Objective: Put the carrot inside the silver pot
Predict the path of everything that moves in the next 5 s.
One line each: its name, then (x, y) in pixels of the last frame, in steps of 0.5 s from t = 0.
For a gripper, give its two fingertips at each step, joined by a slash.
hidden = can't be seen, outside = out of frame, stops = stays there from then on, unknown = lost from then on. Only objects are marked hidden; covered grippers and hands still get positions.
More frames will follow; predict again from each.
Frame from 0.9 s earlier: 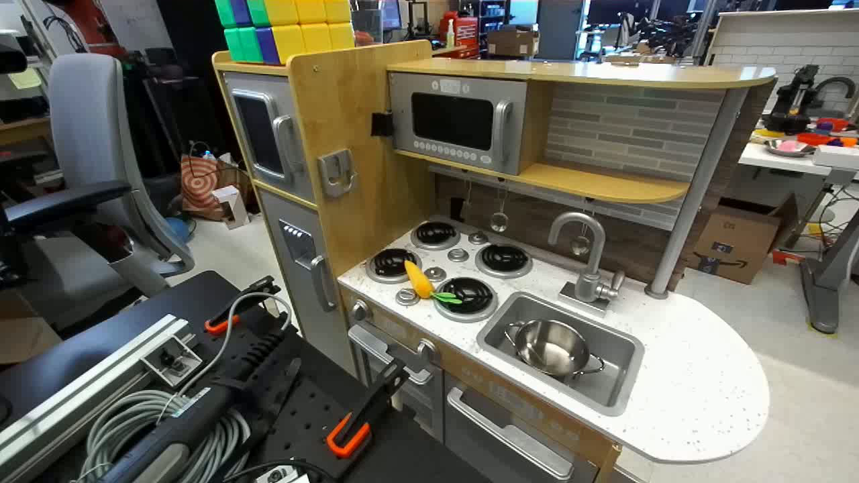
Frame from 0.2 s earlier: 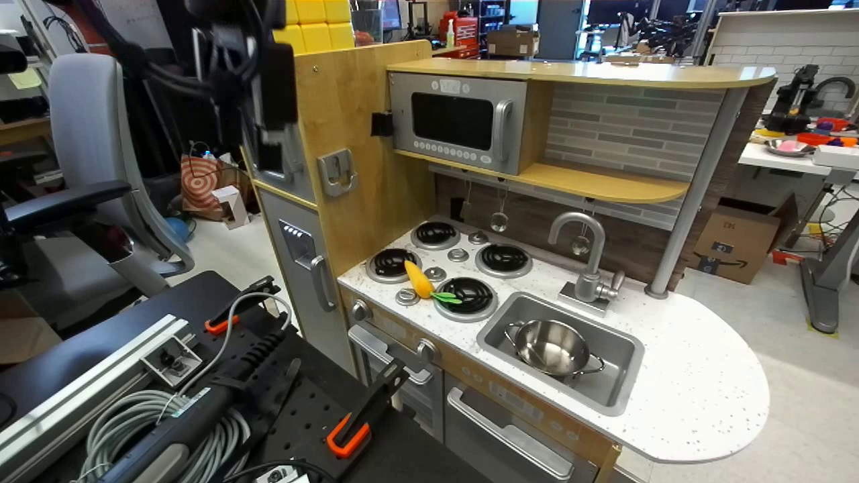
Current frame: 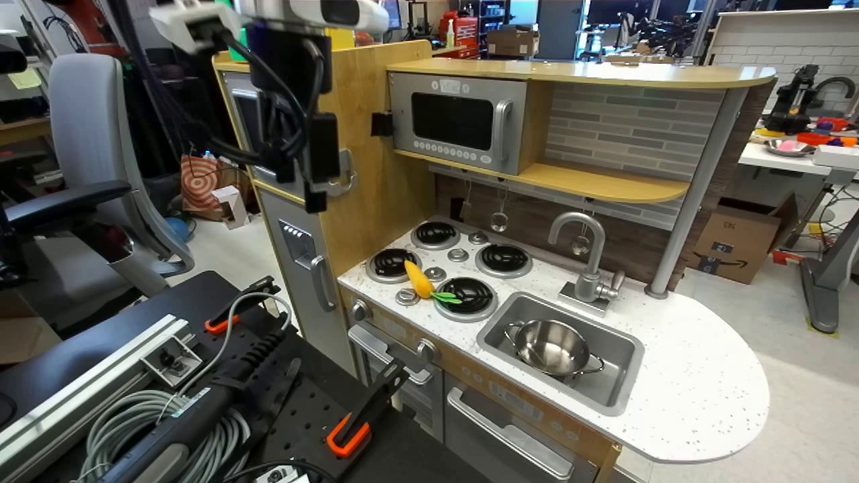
gripper: (317, 211)/(289, 184) (373, 238)/(353, 211) (396, 232)/(381, 204) (465, 257)/(456, 227) (459, 260)/(461, 230) (407, 281)/(436, 251) (384, 280)/(424, 258) (406, 270)/(444, 248) (412, 267)/(449, 245) (404, 274)/(441, 254) (401, 270)/(436, 252)

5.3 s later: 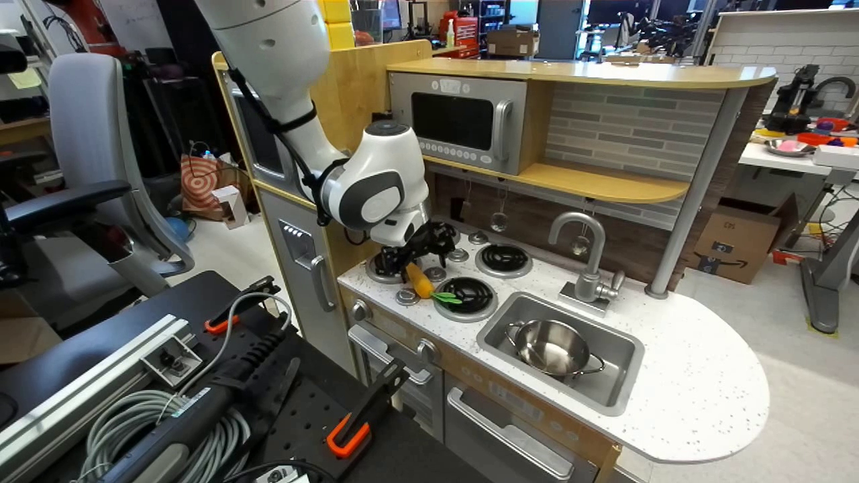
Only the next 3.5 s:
orange plush carrot with green leaves: (425, 284) (431, 284) (447, 288) (519, 321) (555, 334) (556, 338) (550, 346) (553, 352)
gripper: (406, 279)/(442, 265) (415, 287)/(435, 281) (437, 281)/(442, 280) (511, 323)/(518, 322) (555, 328)/(563, 326) (556, 337)/(563, 336) (547, 333)/(571, 330) (527, 302)/(573, 289)

